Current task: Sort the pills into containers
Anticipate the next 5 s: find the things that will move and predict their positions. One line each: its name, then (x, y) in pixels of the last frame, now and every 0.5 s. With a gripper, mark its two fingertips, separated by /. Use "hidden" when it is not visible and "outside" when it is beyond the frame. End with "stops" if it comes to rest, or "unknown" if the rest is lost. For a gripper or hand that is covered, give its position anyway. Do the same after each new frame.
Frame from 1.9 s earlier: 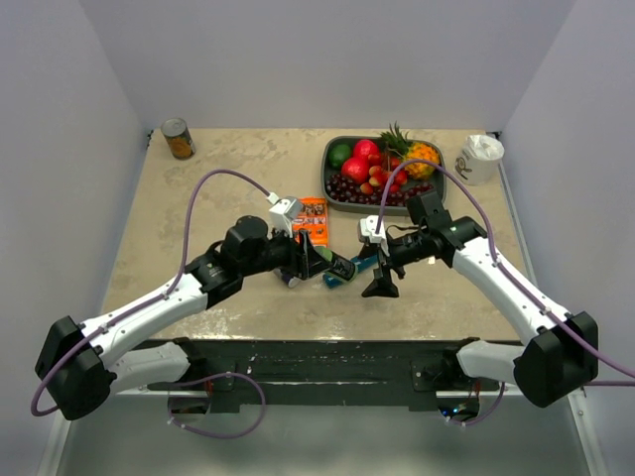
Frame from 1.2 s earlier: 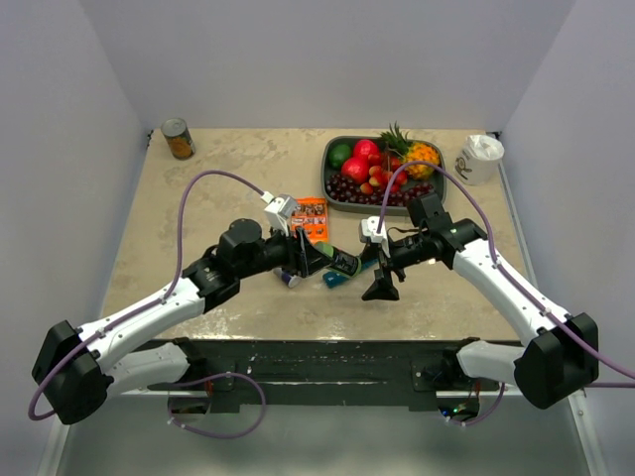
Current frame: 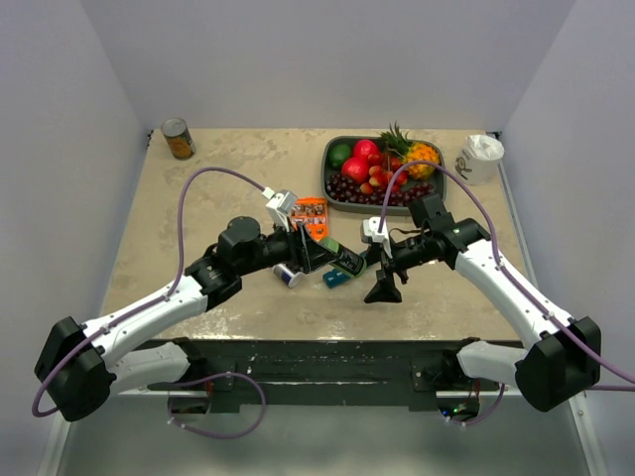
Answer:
green pill bottle with dark label: (344, 257) (345, 257) (345, 257) (346, 256) (347, 255) (347, 254) (349, 257) (350, 262) (360, 281) (363, 287) (365, 292)
green bottle cap: (327, 246) (329, 245) (330, 243) (331, 242) (332, 241) (332, 240) (334, 245) (335, 255) (345, 278) (348, 285) (349, 291)
robot's left gripper: (327, 250)/(338, 255) (328, 248)/(338, 252) (329, 246)/(339, 251) (329, 245)/(340, 249) (331, 244)/(341, 248) (331, 242)/(340, 244) (329, 244)/(338, 245) (311, 241)/(328, 253) (294, 241)/(310, 279) (322, 261)/(326, 302) (336, 269)/(337, 309)
robot's right gripper: (364, 300)/(360, 266) (365, 301)/(360, 267) (365, 303)/(359, 269) (364, 303)/(359, 269) (357, 289)/(357, 258) (345, 273)/(347, 249) (339, 268)/(340, 255) (348, 277)/(348, 261) (364, 295)/(362, 275) (368, 302)/(364, 283) (368, 305)/(364, 285)

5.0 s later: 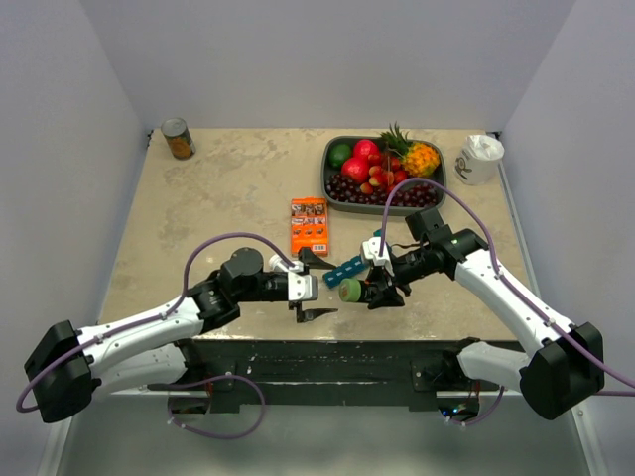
green pill bottle with dark label: (365, 292) (365, 292) (366, 290) (367, 283) (367, 280) stops
green bottle cap: (349, 291) (349, 291) (351, 289) (351, 280) (352, 277) (352, 280) (353, 277) stops
robot's left gripper: (336, 268)/(338, 308) (352, 275)/(351, 308) (349, 280)/(356, 296) (340, 279)/(359, 276) (324, 268)/(335, 302) (350, 268)/(350, 303) (355, 273)/(356, 293) (347, 276)/(357, 276) (334, 274)/(349, 287) (311, 255)/(322, 294) (325, 263)/(328, 304)
robot's right gripper: (368, 305)/(364, 285) (368, 305)/(364, 286) (369, 304)/(365, 284) (368, 296)/(367, 277) (369, 294)/(368, 275) (369, 297)/(368, 278) (372, 301)/(370, 282) (370, 294)/(370, 276) (370, 288)/(371, 270) (370, 291)/(370, 273) (371, 294)/(370, 275)

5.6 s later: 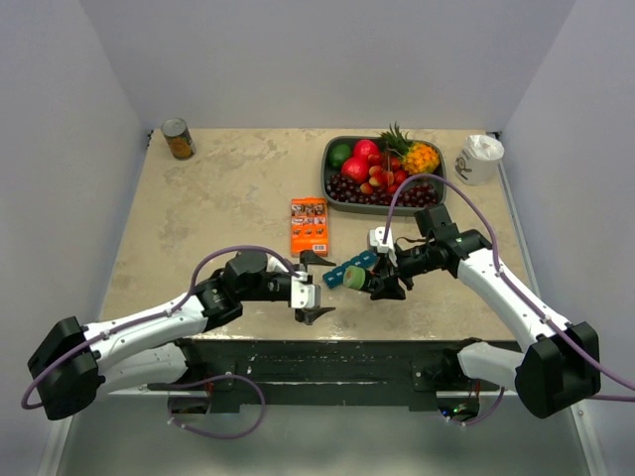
robot's left gripper: (336, 266)/(335, 307) (342, 268)/(340, 308) (355, 263)/(353, 300) (355, 270)/(356, 291) (350, 278)/(362, 282) (329, 262)/(350, 275) (323, 253)/(331, 293) (352, 256)/(349, 293) (356, 268)/(355, 290) (349, 269)/(361, 273) (347, 271)/(360, 268)

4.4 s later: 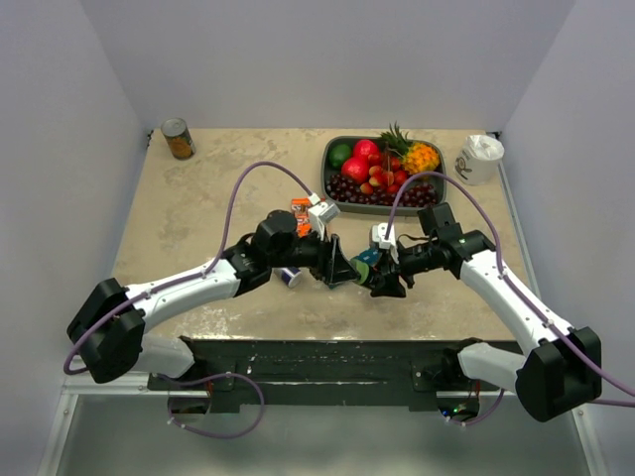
green pill bottle with dark label: (371, 277) (371, 275) (371, 274) (373, 273) (378, 266) (386, 251) (397, 220) (407, 183) (409, 186) (411, 189) (398, 215)
green bottle cap: (356, 271) (356, 270) (357, 269) (337, 262) (283, 256) (249, 269) stops
robot's left gripper: (352, 268)/(361, 276) (347, 270)/(360, 269) (349, 271)/(361, 266) (341, 268)/(351, 262) (259, 247)/(274, 243) (240, 275)/(257, 269) (232, 267)/(260, 259) (245, 232)/(271, 239) (252, 237)/(276, 249) (257, 235)/(279, 251) (259, 234)/(280, 254)
robot's right gripper: (371, 292)/(370, 274) (370, 289)/(369, 271) (370, 289)/(370, 271) (371, 288)/(371, 270) (376, 280)/(378, 263) (380, 269)/(385, 253) (391, 238)/(398, 221) (406, 169)/(419, 152) (416, 166)/(431, 151) (405, 182)/(420, 167) (390, 234)/(400, 217)

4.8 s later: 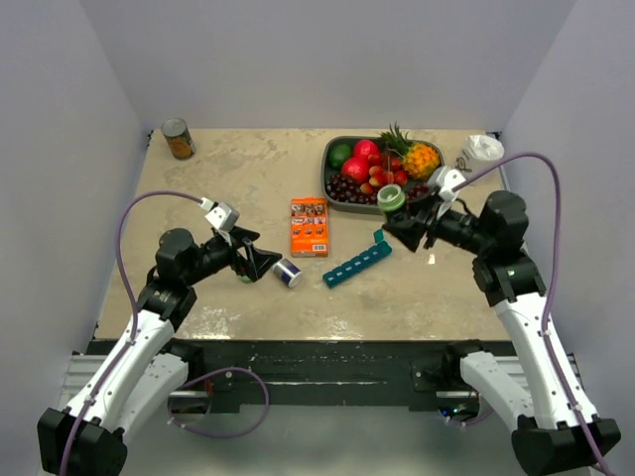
green pill bottle with dark label: (396, 207) (401, 231) (406, 250) (408, 248) (410, 247) (411, 246) (412, 245) (410, 246) (410, 241) stops
robot's left gripper: (259, 235)/(280, 254) (259, 233)/(280, 254) (253, 232)/(277, 252) (245, 232)/(272, 249) stops
robot's right gripper: (387, 220)/(399, 203) (396, 259)/(403, 241) (404, 265)/(410, 248) (409, 265)/(416, 248) (409, 264)/(415, 248) (411, 262)/(416, 245) (412, 261)/(418, 245) (411, 262)/(416, 247) (410, 257)/(414, 241) (413, 253)/(414, 237) (415, 252)/(415, 236)

